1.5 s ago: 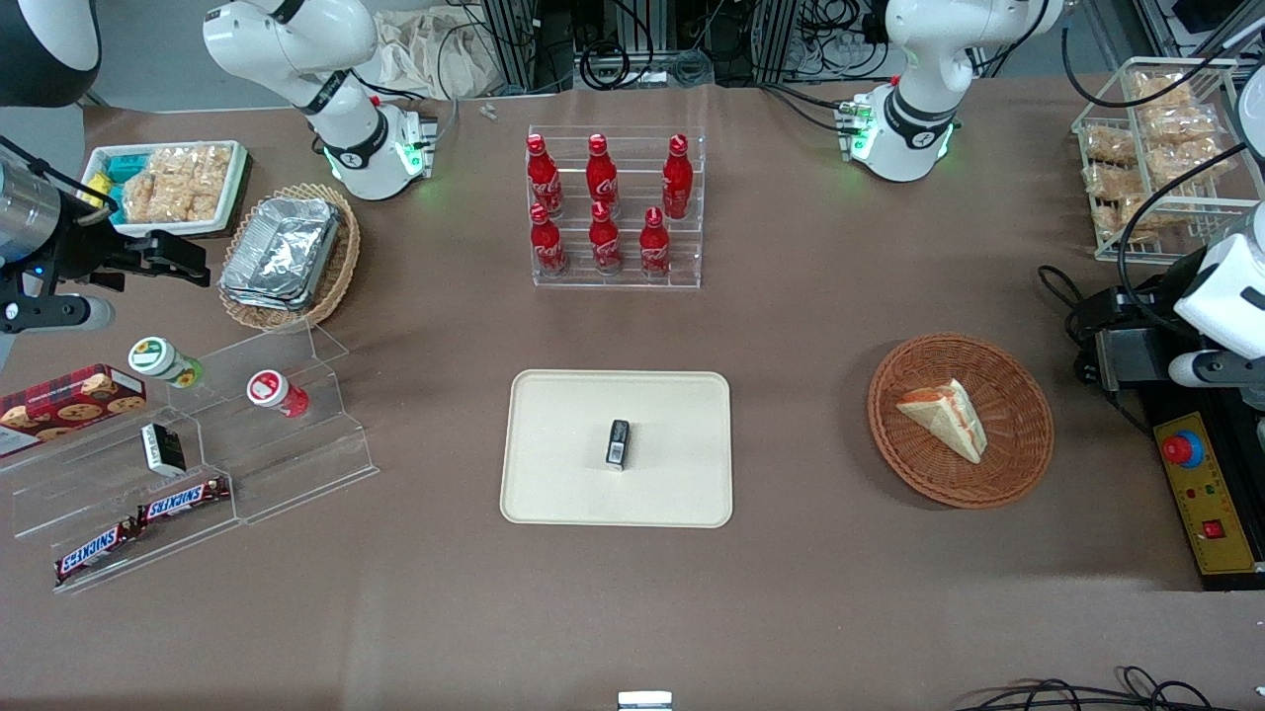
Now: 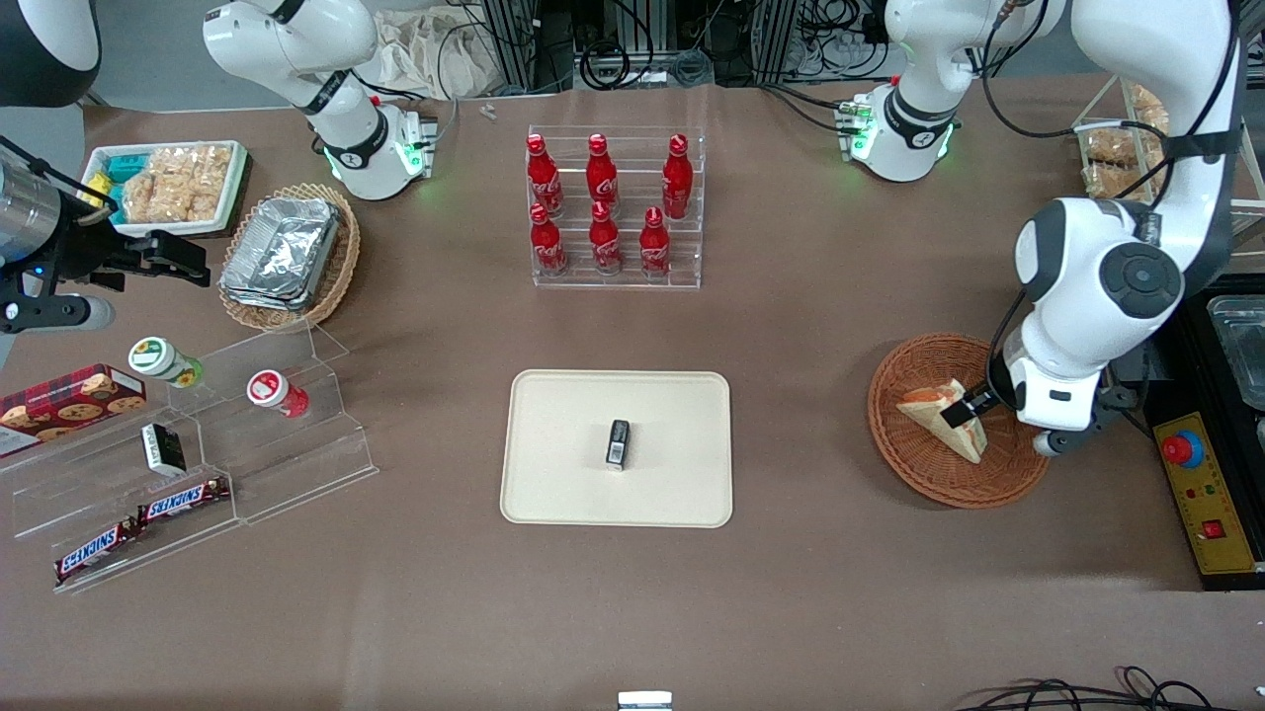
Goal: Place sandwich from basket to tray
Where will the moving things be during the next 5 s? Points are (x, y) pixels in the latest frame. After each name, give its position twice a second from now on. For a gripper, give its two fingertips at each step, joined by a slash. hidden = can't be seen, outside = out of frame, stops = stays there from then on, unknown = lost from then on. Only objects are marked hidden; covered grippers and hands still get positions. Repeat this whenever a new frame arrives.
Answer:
wrapped triangular sandwich: (947, 419) (947, 419) (947, 419) (951, 421) (972, 379) (996, 354) hidden hidden hidden hidden hidden
gripper: (958, 427)/(1004, 395) (956, 428)/(987, 389) (950, 435)/(977, 395) (968, 428)/(979, 408) (1006, 393)/(1012, 383) (1017, 367)/(1025, 360) (917, 367)/(926, 363) (821, 373)/(831, 371) (733, 399)/(742, 400) (698, 417)/(706, 418) (704, 441)/(712, 442)

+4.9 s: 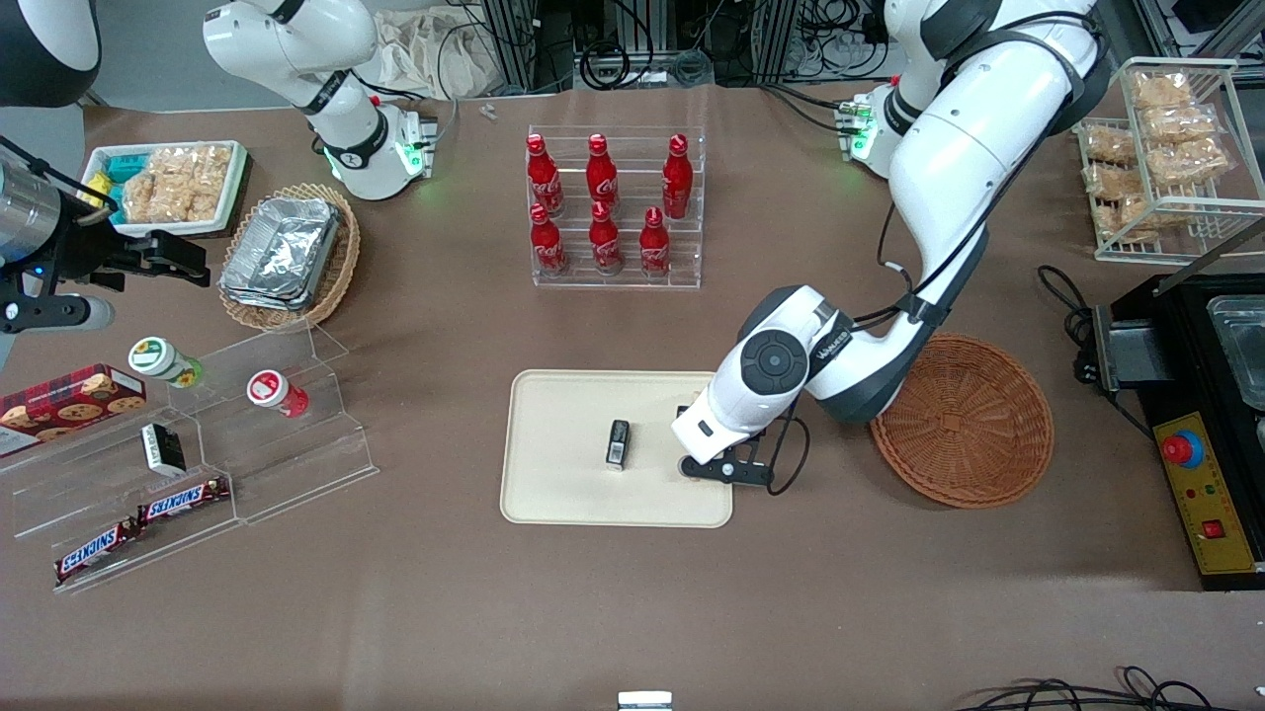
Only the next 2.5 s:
gripper: (705, 439)/(713, 440) (699, 441)/(712, 442) (683, 440)/(734, 443) (747, 413)/(811, 416) (887, 361)/(964, 363) (958, 360)/(1038, 353)

